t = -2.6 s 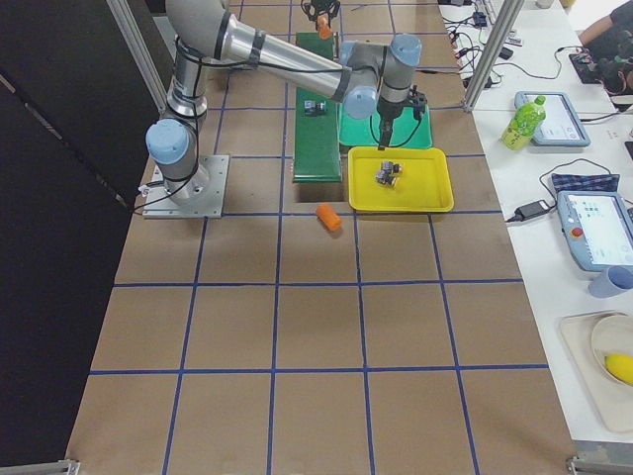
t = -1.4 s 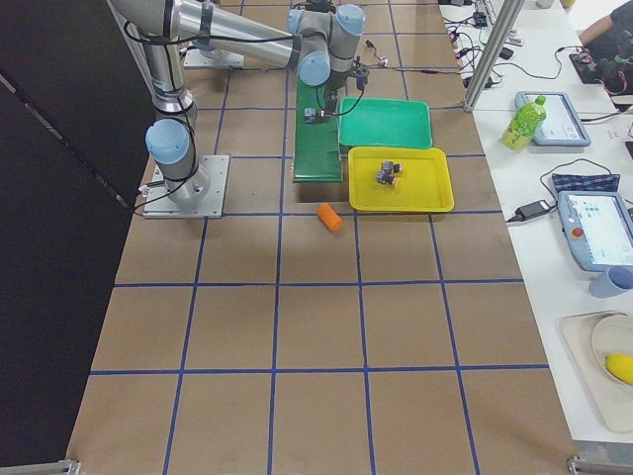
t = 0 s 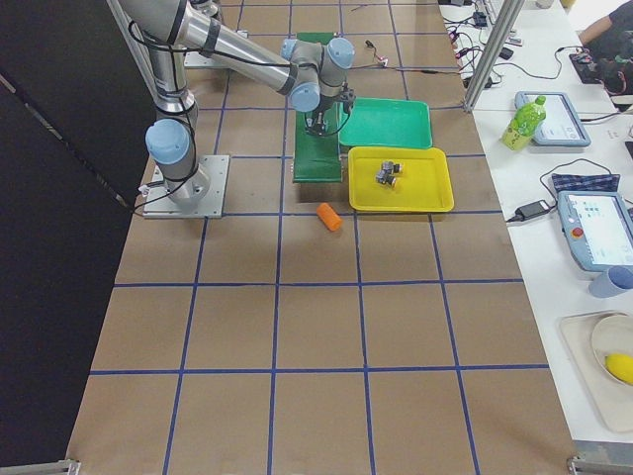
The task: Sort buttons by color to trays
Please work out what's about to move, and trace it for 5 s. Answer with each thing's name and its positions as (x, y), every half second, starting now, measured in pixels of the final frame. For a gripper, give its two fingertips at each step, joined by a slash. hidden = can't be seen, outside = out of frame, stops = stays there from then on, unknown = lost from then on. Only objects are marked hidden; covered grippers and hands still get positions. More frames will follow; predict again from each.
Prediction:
green push button: (315, 125) (352, 118) (371, 124) (378, 137) stops
green push button: hidden (318, 93) (318, 95) (318, 98) (318, 101) (318, 105) (318, 108) (318, 112) (318, 115) (323, 116) (346, 109)
robot's right gripper: (313, 121)/(312, 130) (343, 115)/(342, 124) (374, 119)/(374, 128) (376, 116)/(376, 132) (357, 89)/(357, 109) (320, 86)/(319, 106) (311, 88)/(311, 107) (312, 93)/(314, 112) (312, 100)/(314, 119) (316, 110)/(317, 124) (327, 113)/(328, 121)

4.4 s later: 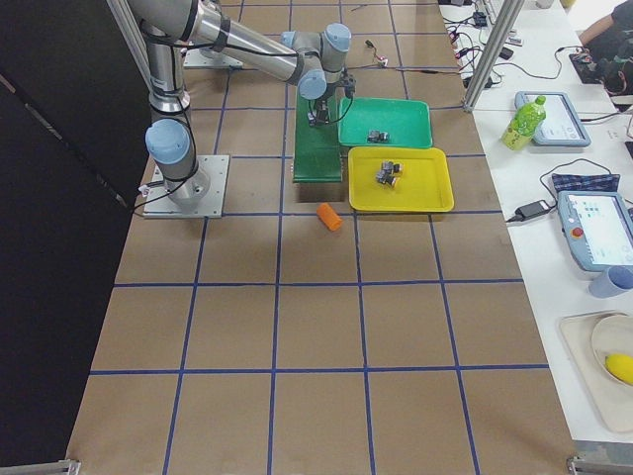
green push button: (318, 118) (341, 110) (365, 103) (370, 105) (368, 112) (367, 117) stops
orange cylinder with white print: hidden hidden (316, 86) (317, 88) (317, 91) (318, 95) (318, 98) (318, 101) (318, 104) (318, 107) (318, 110)
robot's right gripper: (316, 107)/(317, 124) (322, 116)/(323, 124) (360, 98)/(361, 107) (375, 105)/(377, 117) (373, 91)/(375, 109) (344, 68)/(345, 88) (322, 60)/(322, 79) (325, 69)/(324, 89) stops

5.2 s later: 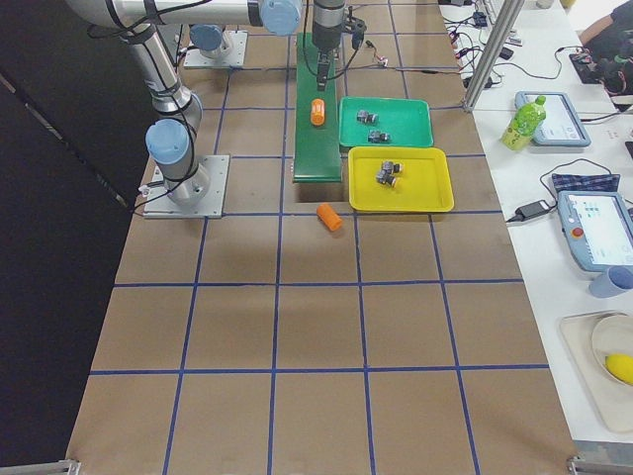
orange cylinder with white print: (318, 112) (318, 115) (318, 119) (318, 122) (318, 126) (318, 129) (318, 133) (318, 136) (318, 140) (318, 143) (318, 147)

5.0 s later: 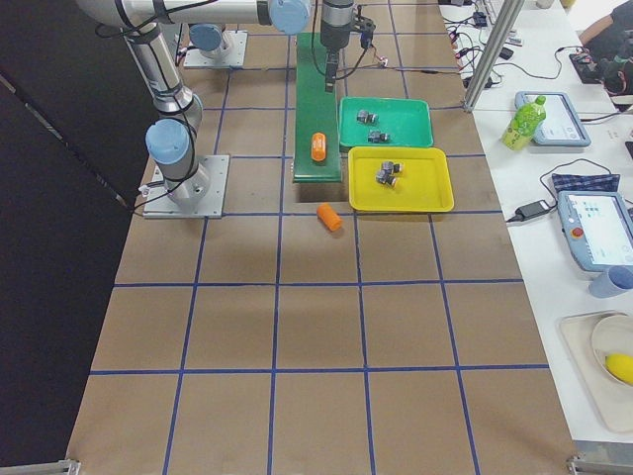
orange cylinder with white print: (318, 146) (318, 150) (318, 154) (318, 158) (318, 162) (318, 166) (318, 170) (313, 183) (307, 198) (300, 213) (305, 215)

